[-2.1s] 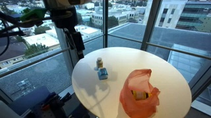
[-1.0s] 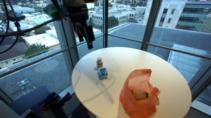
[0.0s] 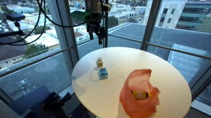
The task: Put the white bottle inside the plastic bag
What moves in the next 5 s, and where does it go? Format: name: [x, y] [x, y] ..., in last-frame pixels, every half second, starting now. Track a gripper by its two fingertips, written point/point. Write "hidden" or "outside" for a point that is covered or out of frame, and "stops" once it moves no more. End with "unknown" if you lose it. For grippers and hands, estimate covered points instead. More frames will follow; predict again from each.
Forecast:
white bottle: [100, 63] [100, 63] [100, 63] [100, 63] [100, 63] [100, 63] [100, 63] [106, 59] [114, 55] [123, 52] [132, 54]
gripper: [100, 45]/[92, 40] [102, 46]/[94, 42] [103, 49]/[95, 45] [105, 56]/[97, 52] [103, 60]/[96, 57] [103, 62]/[96, 59] [102, 61]/[98, 59] [106, 55]/[102, 54] [116, 52]/[112, 50] [125, 49]/[121, 47] [134, 48]/[130, 45]

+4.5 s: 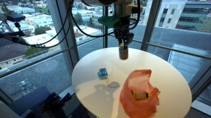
white bottle: [123, 52] [132, 54] [141, 57] [148, 61] [146, 67] [143, 70] [142, 75] [143, 78] [142, 78] [141, 79] [137, 79]
gripper: [125, 49]/[121, 46] [135, 48]/[130, 45] [145, 51]/[139, 46] [151, 58]/[146, 52] [150, 65]/[145, 58] [146, 68]/[142, 61] [144, 72]/[140, 65] [147, 75]/[141, 68] [144, 74]/[139, 68] [144, 75]/[139, 70] [141, 77]/[137, 72]

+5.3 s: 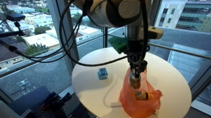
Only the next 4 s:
white bottle: [135, 80] [127, 82] [119, 84] [118, 85] [115, 86] stops
orange plastic bag: [139, 96] [138, 96] [136, 95] [134, 95] stops
gripper: [137, 77]/[133, 72] [129, 81]/[126, 76] [122, 82]/[118, 77] [120, 84]/[116, 80] [122, 85]/[115, 76] [122, 83]/[115, 74] [122, 78]/[114, 69] [118, 71]/[110, 64] [109, 62]/[101, 56]

